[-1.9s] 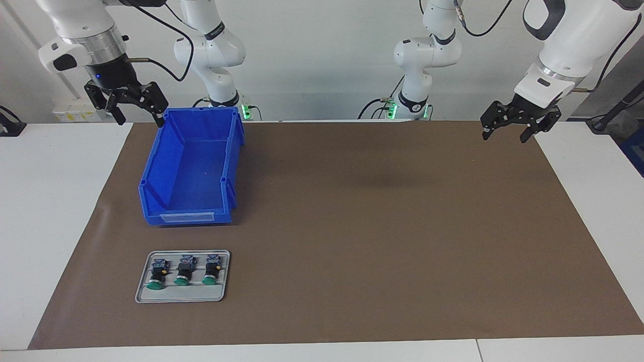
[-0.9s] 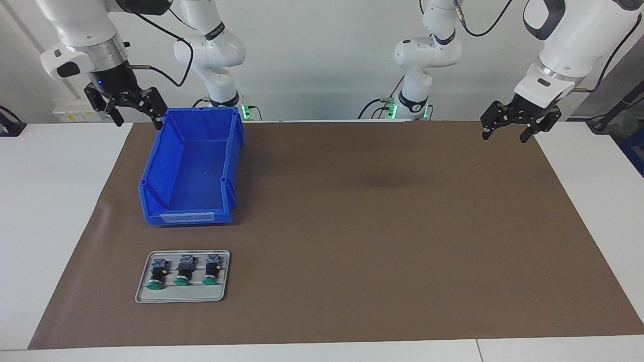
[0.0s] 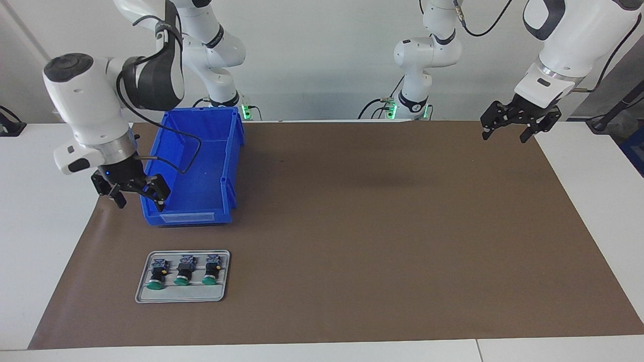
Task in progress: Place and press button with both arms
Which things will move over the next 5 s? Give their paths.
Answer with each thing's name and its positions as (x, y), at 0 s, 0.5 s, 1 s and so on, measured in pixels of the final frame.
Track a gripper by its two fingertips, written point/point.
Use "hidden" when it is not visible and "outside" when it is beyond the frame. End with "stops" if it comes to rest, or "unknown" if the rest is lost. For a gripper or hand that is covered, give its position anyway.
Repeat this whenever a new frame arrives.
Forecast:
green push button: (184, 270) (184, 270) (184, 270) (182, 270) (179, 270) (177, 270) (231, 249) (300, 220) (333, 209) (342, 208) (348, 204)
robot's right gripper: (122, 199)/(159, 203) (149, 249)/(183, 251) (163, 262)/(194, 263) (169, 264)/(196, 264) (179, 265)/(193, 265) (172, 260)/(186, 261) (228, 236)/(241, 242) (311, 206)/(319, 215) (348, 200)/(350, 210) (350, 208)/(349, 218) (357, 199)/(357, 209)

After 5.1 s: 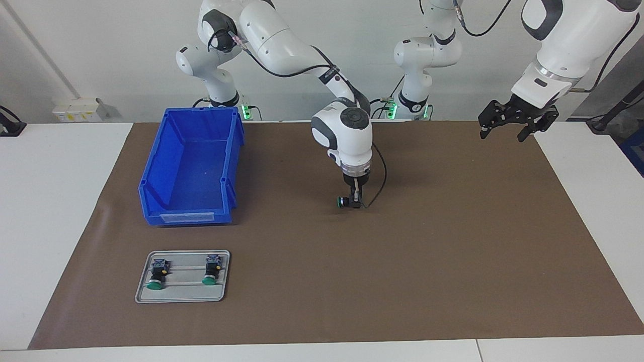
robot's left gripper: (485, 135)/(521, 137) (485, 137)/(521, 142) (461, 151)/(495, 164) (417, 174)/(438, 196) (384, 186)/(394, 207) (353, 195)/(360, 214) (340, 196)/(346, 215) (340, 191)/(347, 211) (334, 192)/(342, 212) (334, 193)/(342, 212) (334, 202)/(338, 211)
robot's right gripper: (357, 199)/(357, 208) (352, 189)/(352, 211) (276, 188)/(284, 211) (169, 187)/(193, 202) (122, 159)/(154, 166) (122, 159)/(155, 165) (123, 146)/(158, 152) stops

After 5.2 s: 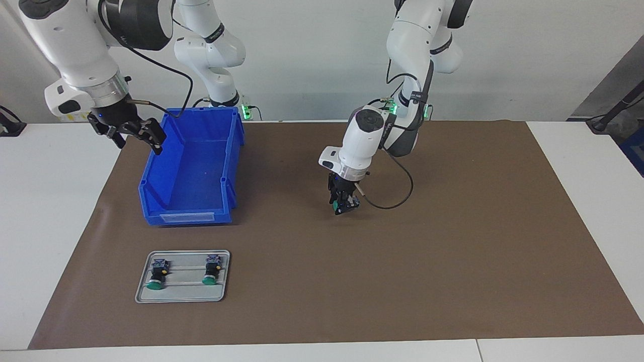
green push button: (344, 204) (345, 207) (347, 210) (348, 211) (349, 210) (356, 204) (363, 197) stops
robot's left gripper: (333, 203)/(338, 212) (338, 204)/(345, 214) (337, 208)/(345, 219) (340, 209)/(347, 219) (343, 203)/(349, 214) (352, 195)/(358, 206) (357, 187)/(362, 198) (362, 185)/(369, 200) (370, 186)/(379, 202) (405, 187)/(413, 205) (417, 186)/(425, 204)

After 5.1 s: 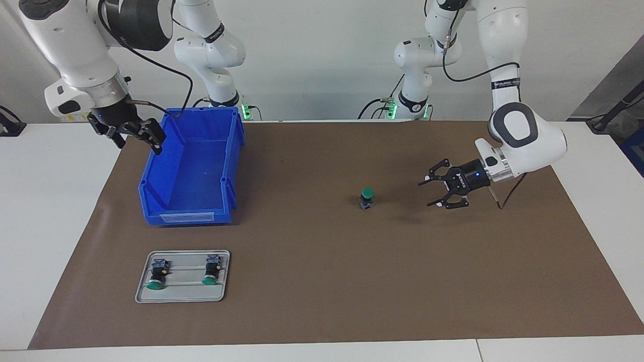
robot's left gripper: (420, 185)/(429, 204) (432, 173)/(445, 189) (411, 170)/(427, 181) (394, 181)/(395, 181) (380, 190)/(381, 190) (370, 197)/(370, 197) (370, 196)/(370, 196) (394, 189)/(394, 190) (443, 182)/(461, 184) (475, 148)/(511, 150) (484, 128)/(521, 131)
robot's right gripper: (123, 145)/(158, 152) (123, 145)/(158, 152) (123, 146)/(158, 152) (123, 146)/(158, 152) (123, 146)/(158, 152) (123, 145)/(157, 151) (118, 127)/(153, 134) (121, 128)/(156, 134) (121, 128)/(156, 134) (123, 128)/(157, 134) (176, 145)/(213, 147)

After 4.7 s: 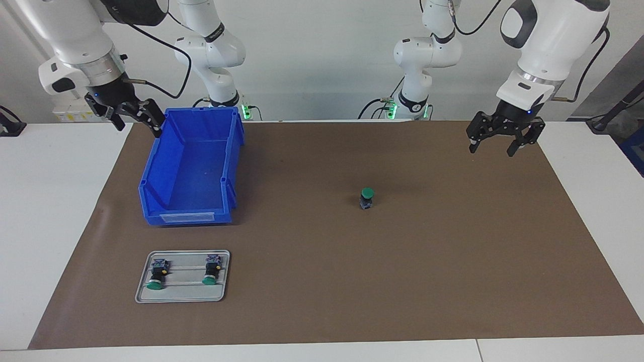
green push button: (366, 198) (366, 198) (366, 198) (366, 198) (366, 198) (364, 198) (355, 194) (289, 179) (210, 173) (191, 175) (193, 182)
robot's left gripper: (480, 136)/(516, 139) (481, 125)/(519, 128) (475, 124)/(511, 127) (487, 128)/(524, 129) (489, 128)/(526, 129) stops
robot's right gripper: (129, 131)/(164, 137) (227, 154)/(262, 155) (320, 181)/(350, 177) (354, 195)/(380, 189) (352, 202)/(377, 196) (356, 202)/(368, 199) (354, 197)/(364, 196) (287, 176)/(299, 176) (197, 171)/(210, 170) (180, 180)/(191, 180) (189, 183)/(199, 183)

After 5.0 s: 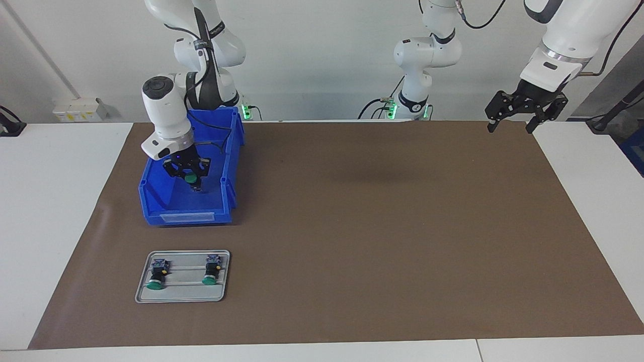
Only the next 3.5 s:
robot's right gripper: (189, 183)/(199, 183) (187, 183)/(202, 183) (174, 178)/(203, 178) (151, 150)/(183, 155) (130, 124)/(164, 129) (128, 133)/(162, 139) stops

